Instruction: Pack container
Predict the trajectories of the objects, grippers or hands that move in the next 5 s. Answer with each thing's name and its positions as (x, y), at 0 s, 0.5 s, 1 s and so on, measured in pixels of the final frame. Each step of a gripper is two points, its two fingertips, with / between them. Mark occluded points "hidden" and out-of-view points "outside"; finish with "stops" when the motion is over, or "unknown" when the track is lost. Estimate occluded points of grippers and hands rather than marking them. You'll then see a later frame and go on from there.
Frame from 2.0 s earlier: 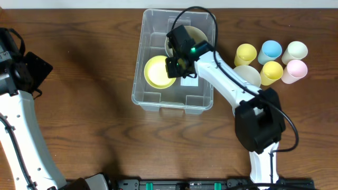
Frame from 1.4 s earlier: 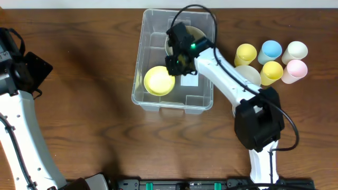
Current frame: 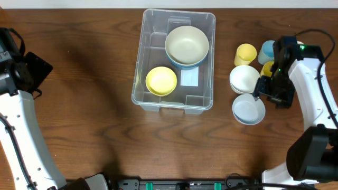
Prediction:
small grey bowl: (249, 109) (249, 109) (247, 109) (248, 102) (239, 80) (184, 60) (159, 75) (161, 79) stops
small white bowl: (245, 80) (245, 80) (245, 80) (246, 72) (247, 68) hidden (247, 68) stops
yellow cup: (245, 55) (245, 55) (245, 55) (245, 47) (245, 42) (245, 42) (245, 42) hidden (245, 42) stops
right gripper: (255, 99)/(268, 102) (250, 108)/(262, 113) (251, 112)/(258, 115) (257, 107)/(260, 108) (252, 86)/(256, 87) (199, 60)/(202, 60) (171, 72)/(174, 71) (206, 53)/(216, 53) (225, 59)/(236, 60) (229, 68)/(240, 70) (230, 71)/(240, 73)

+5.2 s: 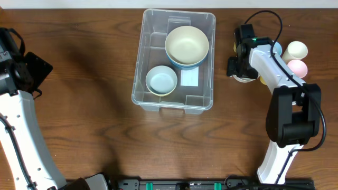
small white bowl: (247, 68) (247, 66) (248, 66) (251, 71) (247, 61) (239, 44) (178, 70) (161, 79) stops
yellow cup: (271, 73) (274, 73) (274, 73) (277, 77) stops
right gripper: (230, 71)/(240, 73) (231, 70)/(237, 70) (232, 70)/(236, 70) (233, 73)/(237, 73) (227, 65)/(231, 64) (218, 53)/(222, 52) (167, 79)/(170, 77) (149, 90)/(156, 85) (193, 80)/(201, 79) (253, 66)/(263, 70) (280, 65)/(291, 73)

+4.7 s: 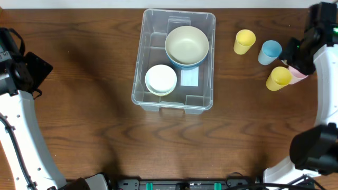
yellow cup: (279, 79) (279, 79) (276, 79) (268, 76) (235, 59) (191, 57) (190, 66) (190, 75) stops
right gripper: (281, 59)/(292, 65) (280, 71)/(290, 79) (278, 77)/(285, 83) (272, 77)/(275, 79) (241, 61)/(244, 63) (197, 59)/(200, 59) (196, 65)/(199, 65) (194, 71)/(198, 71) (236, 59)/(243, 61) (286, 48)/(296, 54) (298, 67)/(308, 75)

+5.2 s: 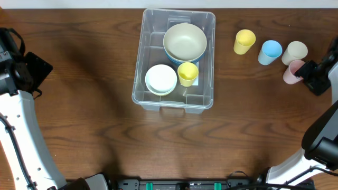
pink cup: (296, 72) (301, 68) (302, 68) (301, 68) (300, 63) (260, 52) (189, 47) (191, 63) (191, 64) (190, 66) (189, 69)
right gripper: (296, 75)/(305, 82) (295, 74)/(303, 81) (305, 71)/(312, 77) (307, 72)/(312, 76) (305, 66)/(309, 69) (266, 53)/(269, 54) (193, 49)/(196, 48) (195, 62)/(198, 61) (194, 63)/(198, 62) (232, 61)/(237, 62) (270, 58)/(277, 62)

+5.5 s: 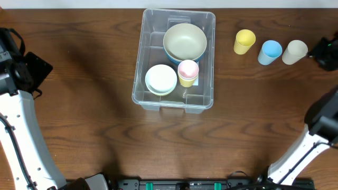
blue cup: (270, 52) (270, 52) (270, 52) (270, 52) (270, 52) (270, 52) (239, 44) (209, 36) (198, 45) (191, 58) (189, 64)
cream white cup: (295, 52) (270, 21) (255, 34) (257, 35) (262, 36) (265, 36) hidden hidden hidden (279, 40) (280, 40)
right gripper: (308, 55)/(316, 62) (299, 54)/(306, 61) (297, 51)/(302, 57) (287, 45)/(294, 53) (275, 45)/(283, 52) (275, 51)/(280, 54) (246, 44)/(250, 45) (217, 37)/(220, 37) (204, 45)/(207, 44) (195, 57)/(199, 56) (219, 49)/(225, 49)

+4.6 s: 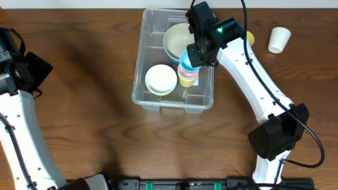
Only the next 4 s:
yellow cup: (243, 43) (243, 43) (243, 43) (243, 43) (242, 42) (238, 43) (221, 52) (203, 61) (189, 69)
blue cup: (190, 61) (189, 65) (189, 70) stops
right gripper: (193, 59)/(197, 58) (225, 46)/(232, 47) (257, 34)/(268, 36) (247, 39)/(256, 45) (247, 42)/(251, 45) (245, 42)/(249, 44) (227, 47)/(232, 48) (208, 52)/(216, 52) (194, 56)/(203, 55)

